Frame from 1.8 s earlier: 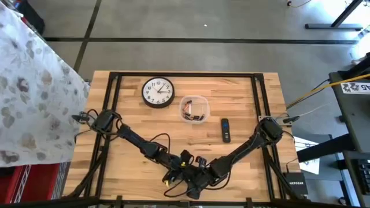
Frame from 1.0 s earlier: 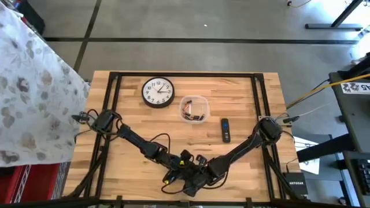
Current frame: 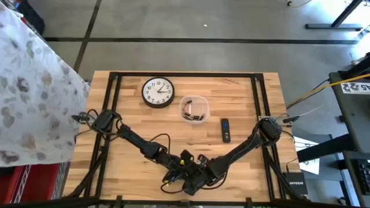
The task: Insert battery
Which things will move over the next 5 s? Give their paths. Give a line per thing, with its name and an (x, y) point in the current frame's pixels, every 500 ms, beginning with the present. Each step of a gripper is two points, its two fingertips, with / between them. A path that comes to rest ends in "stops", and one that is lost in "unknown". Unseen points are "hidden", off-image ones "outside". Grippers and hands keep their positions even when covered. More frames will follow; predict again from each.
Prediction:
left gripper: (186, 183)/(193, 172) (186, 183)/(193, 172) (186, 183)/(193, 172) (186, 183)/(193, 172) (186, 183)/(193, 172) (186, 183)/(192, 173) (185, 184)/(191, 172) (179, 181)/(184, 168) (162, 164)/(165, 155) (158, 150)/(161, 147) (159, 146)/(162, 144)
right gripper: (186, 174)/(187, 172) (185, 174)/(186, 172) (185, 174)/(186, 172) (188, 178)/(189, 176) (188, 178)/(189, 176) (187, 178)/(188, 176) (187, 178)/(189, 176) (184, 173)/(186, 171) (189, 146)/(190, 142) (191, 110)/(191, 105) (191, 110)/(192, 104)

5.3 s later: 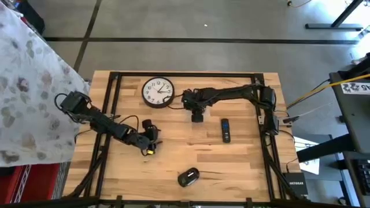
clear plastic tub of batteries: (195, 106) (196, 105) (196, 103) (198, 101) (199, 99) stops
right gripper: (191, 110)/(192, 103) (191, 109)/(192, 102) (191, 107)/(192, 101) (193, 105)/(194, 98) (195, 102)/(195, 95) stops

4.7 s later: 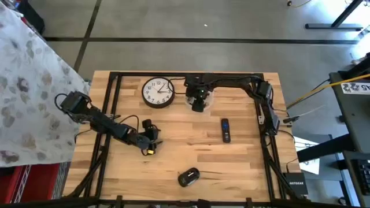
left gripper: (160, 144)/(162, 142) (160, 144)/(162, 142) (160, 144)/(162, 142) (160, 144)/(162, 142) (160, 144)/(162, 142) (160, 144)/(162, 142) (160, 144)/(162, 142) (160, 144)/(162, 142) (160, 144)/(162, 142) (162, 152)/(164, 147) (164, 167)/(167, 156)
right gripper: (195, 100)/(196, 93) (195, 100)/(196, 93) (195, 100)/(197, 94) (195, 100)/(197, 94) (195, 99)/(197, 93) (196, 99)/(197, 93) (196, 98)/(197, 94) (196, 99)/(197, 95) (196, 97)/(196, 94) (195, 111)/(195, 108) (194, 137)/(194, 135)

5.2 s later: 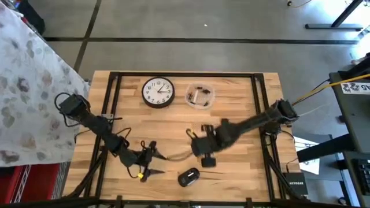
black computer mouse: (188, 177) (189, 176) (190, 162) (187, 159) (184, 157) stops
left gripper: (165, 172)/(168, 159) (185, 188)/(187, 173) (192, 171)/(193, 158) (167, 166)/(170, 154) (146, 157)/(152, 147) (146, 140)/(151, 131) (143, 127)/(145, 118) (140, 122)/(141, 112) (140, 123)/(142, 114) (143, 122)/(144, 112) (144, 118)/(143, 108)
right gripper: (193, 148)/(193, 145) (197, 163)/(197, 160) (194, 163)/(194, 160) (190, 141)/(187, 134) (187, 123)/(181, 112) (186, 123)/(180, 114) (185, 125)/(179, 118) (185, 126)/(179, 118) (185, 126)/(179, 118) (184, 126)/(178, 119) (182, 127)/(177, 121)

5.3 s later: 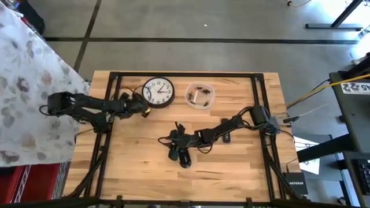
left gripper: (145, 115)/(143, 106) (149, 113)/(147, 104) (158, 118)/(153, 109) (160, 120)/(156, 112) (160, 121)/(156, 113) (160, 121)/(156, 114) (160, 121)/(156, 114) (160, 121)/(156, 115) (161, 126)/(158, 119) (164, 129)/(162, 125) (167, 129)/(166, 127)
right gripper: (182, 127)/(176, 121) (181, 128)/(175, 122) (181, 127)/(176, 121) (176, 121)/(175, 115) (168, 118)/(173, 109) (162, 118)/(171, 107) (160, 119)/(171, 108) (160, 120)/(169, 108) (162, 121)/(168, 109) (164, 121)/(170, 109) (167, 125)/(171, 112)

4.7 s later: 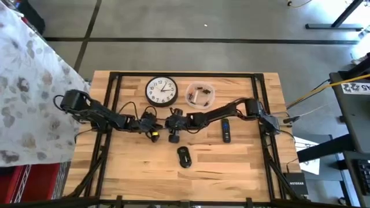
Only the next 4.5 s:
left gripper: (165, 129)/(164, 126) (168, 129)/(168, 127) (173, 135)/(172, 132) (168, 132)/(167, 129) (164, 129)/(163, 127) stops
right gripper: (165, 121)/(171, 109) (168, 128)/(172, 114) (169, 131)/(172, 120) (166, 131)/(170, 122) (163, 132)/(169, 124) (165, 133)/(170, 125) (165, 133)/(169, 125) (166, 135)/(169, 125) (166, 135)/(168, 125) (180, 149)/(178, 143)

